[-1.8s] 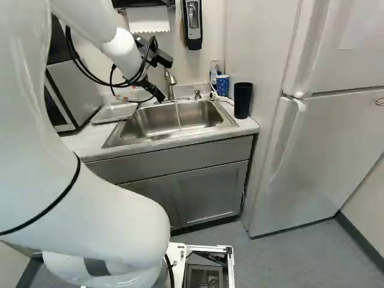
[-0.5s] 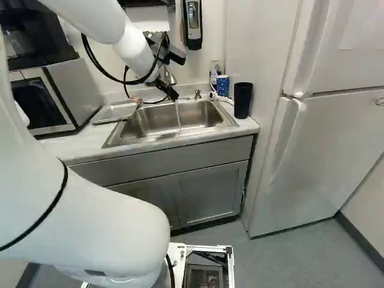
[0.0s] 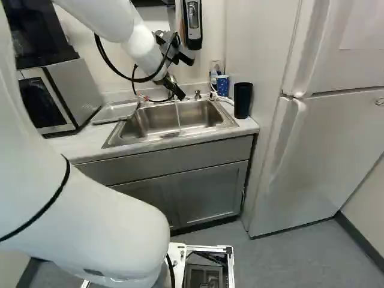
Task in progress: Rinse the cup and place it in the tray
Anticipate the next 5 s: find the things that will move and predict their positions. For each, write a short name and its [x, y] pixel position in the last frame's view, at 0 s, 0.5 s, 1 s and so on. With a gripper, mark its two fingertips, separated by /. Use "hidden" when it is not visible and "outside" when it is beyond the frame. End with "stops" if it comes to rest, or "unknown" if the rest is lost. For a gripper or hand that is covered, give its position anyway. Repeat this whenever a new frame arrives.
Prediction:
robot gripper: [182, 100]/[183, 94] [185, 99]/[186, 93] [188, 98]/[190, 92] [192, 98]/[194, 92] [197, 98]/[198, 92] [201, 98]/[204, 93] [208, 98]/[209, 93] [215, 97]/[212, 90] [218, 95]/[211, 87] [222, 96]/[212, 86] [226, 100]/[214, 86]

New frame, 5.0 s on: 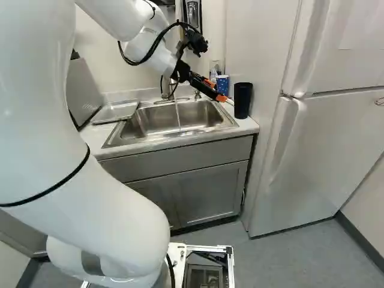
robot gripper: [226, 100]/[214, 86] [221, 99]/[212, 87] [224, 97]/[213, 85] [223, 93]/[214, 83] [224, 93]/[216, 86] [227, 95]/[218, 90] [229, 96]/[221, 91] [235, 94]/[227, 89] [239, 95]/[231, 89] [244, 95]/[236, 89] [245, 92]/[237, 87]

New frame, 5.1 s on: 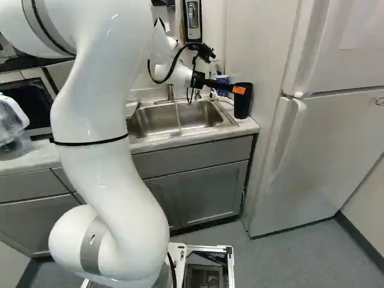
dark navy cup: [242, 100] [242, 100] [242, 100] [242, 100] [242, 98] [242, 95] [239, 91] [232, 90] [226, 90] [219, 93] [214, 95]
robot gripper: [245, 91]/[237, 86] [245, 94]/[237, 89] [246, 98]/[239, 93] [249, 100]/[242, 95] [250, 98]/[243, 93] [250, 94]/[242, 90] [247, 90]/[239, 87] [241, 89]/[232, 85] [234, 91]/[226, 86] [227, 94]/[219, 88] [221, 96]/[214, 90]

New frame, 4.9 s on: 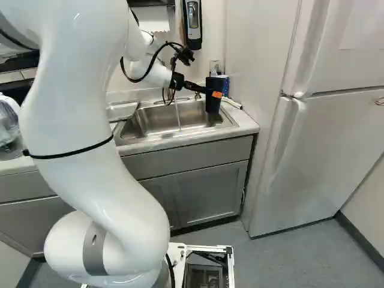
dark navy cup: [214, 95] [212, 93] [208, 86] [201, 79] [198, 77] [194, 75] [189, 67] [180, 59] [172, 52] [160, 53] [149, 54]
robot gripper: [221, 96]/[214, 91] [220, 94]/[212, 89] [216, 87]/[207, 82] [210, 81]/[200, 76] [206, 78]/[195, 75] [202, 76]/[191, 73] [198, 67]/[185, 64] [188, 59]/[175, 57] [181, 52]/[166, 50] [168, 52]/[153, 51] [157, 53]/[141, 52]

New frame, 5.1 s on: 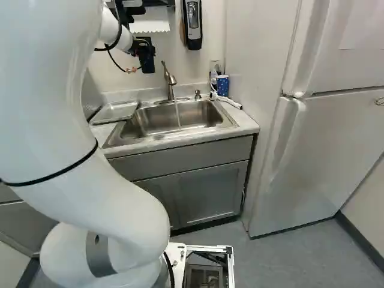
dark navy cup: [146, 55] [140, 56] [133, 57] [128, 56] [127, 55] [128, 54] [131, 54] [132, 58] [134, 65] [138, 73] [141, 80]
robot gripper: [155, 53]/[139, 53] [148, 54]/[132, 54] [141, 55]/[125, 55] [137, 53]/[121, 53] [135, 53]/[119, 52] [137, 52]/[121, 51] [139, 52]/[124, 51] [140, 57]/[125, 56] [142, 64]/[127, 63] [146, 71]/[131, 70] [149, 78]/[134, 78]

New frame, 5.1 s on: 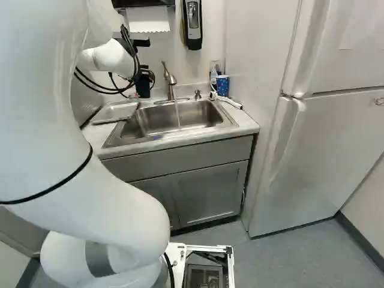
dark navy cup: [142, 82] [146, 89] [149, 92] [153, 94] [155, 96] [157, 99] [159, 103] [165, 104] [173, 104] stops
robot gripper: [150, 80]/[135, 80] [154, 87]/[139, 87] [157, 89]/[142, 89] [160, 91]/[146, 91] [162, 93]/[148, 93] [164, 96]/[150, 96] [166, 99]/[152, 100] [172, 101]/[158, 101] [180, 100]/[166, 101] stops

